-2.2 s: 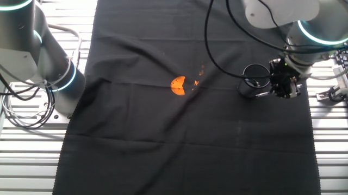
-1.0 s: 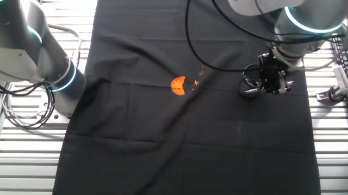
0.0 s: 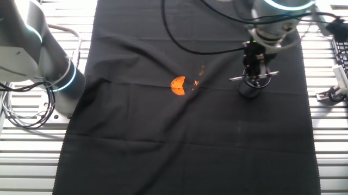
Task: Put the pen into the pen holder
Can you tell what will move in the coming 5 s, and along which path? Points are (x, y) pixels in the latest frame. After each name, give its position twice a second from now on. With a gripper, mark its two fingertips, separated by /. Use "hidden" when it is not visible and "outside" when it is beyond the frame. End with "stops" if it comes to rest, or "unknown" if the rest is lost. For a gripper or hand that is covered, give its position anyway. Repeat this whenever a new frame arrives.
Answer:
pen: (254, 76) (249, 73) (245, 72) (241, 72) (240, 71) (240, 71) (240, 71) (241, 71) (242, 70) (244, 70) (246, 70)
gripper: (247, 76)/(247, 78) (243, 73)/(244, 75) (238, 72)/(239, 74) (234, 72)/(235, 74) (234, 72)/(234, 73) (235, 71)/(235, 73) (235, 71)/(235, 73) (236, 71)/(236, 72) (237, 70)/(238, 72) (239, 70)/(239, 71) (242, 70)/(242, 71)

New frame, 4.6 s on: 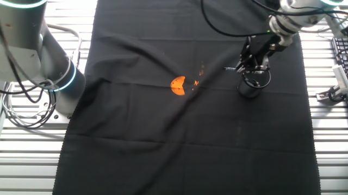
pen: (244, 70) (247, 70) (250, 70) (250, 72) (252, 72) (253, 73) (253, 73) stops
gripper: (239, 70)/(240, 71) (242, 70)/(243, 71) (246, 69)/(246, 71) (246, 71)/(247, 72) (249, 71)/(249, 73) stops

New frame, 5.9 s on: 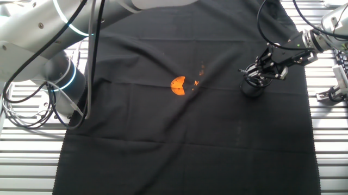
gripper: (249, 74)/(250, 75) (250, 73)/(251, 75) (253, 72)/(253, 74) (251, 71)/(253, 76) (253, 70)/(254, 75) (266, 60)/(268, 65) (279, 50)/(281, 55) (281, 54)/(281, 54) (283, 57)/(283, 57) (286, 61)/(286, 61) (288, 69)/(288, 69)

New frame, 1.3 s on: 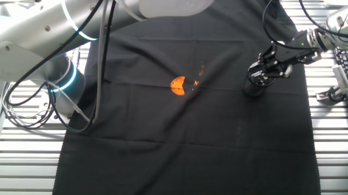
gripper: (252, 71)/(253, 74) (252, 71)/(253, 76) (260, 64)/(261, 70) (279, 50)/(281, 55) (281, 53)/(281, 53) (283, 55)/(283, 55) (285, 59)/(285, 59) (287, 66)/(287, 66) (290, 76)/(290, 76) (292, 86)/(292, 86) (291, 94)/(291, 94)

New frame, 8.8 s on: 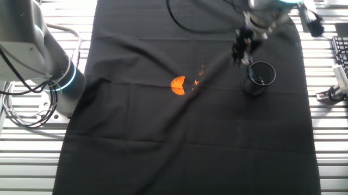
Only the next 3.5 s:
gripper: (233, 64)/(233, 64) (225, 50)/(225, 50) stops

